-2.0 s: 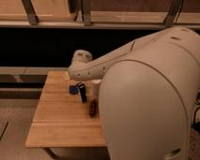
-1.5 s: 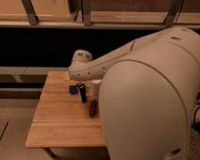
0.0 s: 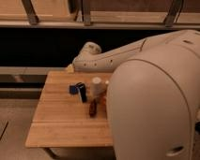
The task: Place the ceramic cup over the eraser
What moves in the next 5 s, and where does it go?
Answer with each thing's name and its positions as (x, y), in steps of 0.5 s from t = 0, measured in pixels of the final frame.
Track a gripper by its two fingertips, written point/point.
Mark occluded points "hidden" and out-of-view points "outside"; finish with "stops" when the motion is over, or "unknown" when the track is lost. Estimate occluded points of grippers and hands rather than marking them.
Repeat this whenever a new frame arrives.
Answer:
robot's right gripper: (68, 72)/(87, 65) (81, 80)/(99, 73) (95, 79)/(113, 72) (99, 72)/(118, 64) (96, 76)/(113, 69) (93, 82)/(110, 76) (91, 85)/(107, 79) (91, 88)/(105, 82) (95, 87)/(101, 84) (99, 81)/(100, 80) (101, 70)/(102, 70)

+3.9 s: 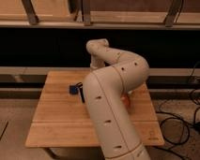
white ceramic cup: hidden hidden hidden (98, 73) (94, 75) (91, 75) (88, 76) (87, 80) (84, 81) stops
robot's right gripper: (94, 87)/(101, 84) (98, 83)/(99, 83) (101, 71)/(102, 71) (97, 69)/(98, 68) (93, 70)/(94, 70) (91, 69)/(92, 68) (87, 70)/(89, 70) (87, 74)/(88, 73) (82, 76)/(83, 75) (81, 75)/(83, 74) (83, 76)/(84, 75)

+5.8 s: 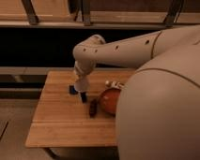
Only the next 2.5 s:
white ceramic cup: (82, 84) (82, 85) (84, 86) (86, 86) (89, 85) (98, 85)
black and white eraser: (82, 93) (82, 93) (83, 93) (84, 93) (85, 93) (88, 93)
robot's right gripper: (81, 77)/(83, 76) (81, 78)/(82, 77) (83, 82)/(84, 81) (79, 85)/(88, 79) (80, 84)/(96, 74) (75, 88)/(91, 79)

